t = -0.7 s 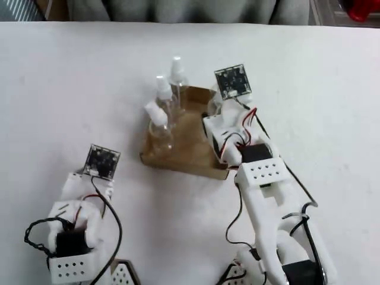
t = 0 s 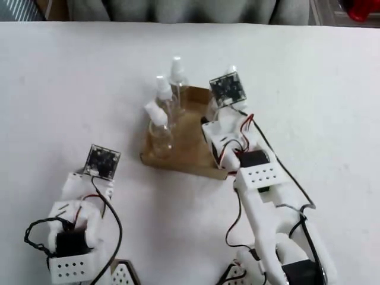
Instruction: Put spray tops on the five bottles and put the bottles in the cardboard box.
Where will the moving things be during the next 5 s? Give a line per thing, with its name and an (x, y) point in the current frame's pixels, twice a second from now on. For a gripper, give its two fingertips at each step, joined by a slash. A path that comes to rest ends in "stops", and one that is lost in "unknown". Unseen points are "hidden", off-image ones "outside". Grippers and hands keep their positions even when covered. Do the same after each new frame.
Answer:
clear spray bottle: (219, 106) (216, 111) (214, 115) (213, 112) (213, 111) (215, 110) (216, 109) (218, 110) (220, 113) (221, 116) (222, 118)
right gripper: (203, 118)/(229, 110) (199, 123)/(225, 115) (197, 126)/(223, 118) (195, 125)/(221, 116) (195, 125)/(221, 116) (197, 124)/(223, 116) (199, 123)/(225, 115) (201, 123)/(227, 116) (203, 124)/(228, 116) (205, 126)/(230, 117) (206, 129)/(231, 120)

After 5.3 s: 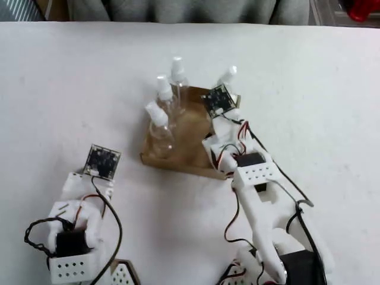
left gripper: (87, 173)/(95, 175) (87, 173)/(95, 175) (87, 173)/(95, 175) (87, 173)/(95, 175) (87, 173)/(95, 175) (86, 173)/(95, 175) (85, 173)/(94, 175) (85, 173)/(94, 175) (86, 177)/(94, 178) (89, 192)/(96, 194) (89, 192)/(96, 194)
right gripper: (208, 134)/(233, 124) (208, 134)/(233, 124) (206, 134)/(241, 120) (204, 135)/(247, 116) (203, 136)/(247, 119) (203, 143)/(250, 125) (216, 160)/(260, 142) (236, 164)/(250, 160) (241, 190)/(251, 188) (240, 197)/(249, 195) (240, 197)/(249, 195)

